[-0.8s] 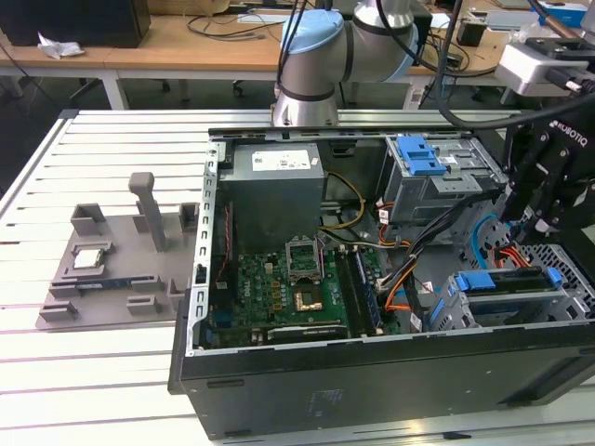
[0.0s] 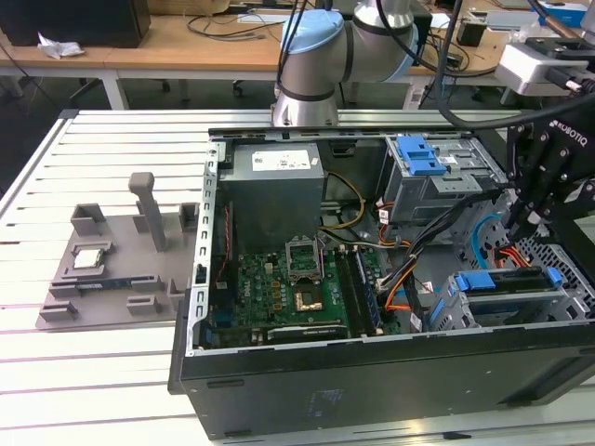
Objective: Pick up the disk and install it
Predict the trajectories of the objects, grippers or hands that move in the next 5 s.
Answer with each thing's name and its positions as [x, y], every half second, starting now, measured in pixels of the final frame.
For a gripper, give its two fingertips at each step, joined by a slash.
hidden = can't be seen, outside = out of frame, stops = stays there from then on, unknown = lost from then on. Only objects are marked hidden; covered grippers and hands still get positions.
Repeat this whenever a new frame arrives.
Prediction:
blue SATA cable: [487, 236] [488, 239] [489, 242] [489, 245] [490, 247] stops
gripper: [513, 229]/[520, 238] [516, 233]/[519, 237] [519, 251]/[522, 256] [515, 259]/[519, 263] [514, 263]/[517, 267] [512, 265]/[516, 270] [511, 266]/[514, 271] [509, 268]/[512, 273] [506, 265]/[509, 270] [507, 265]/[510, 269] [513, 266]/[516, 271]

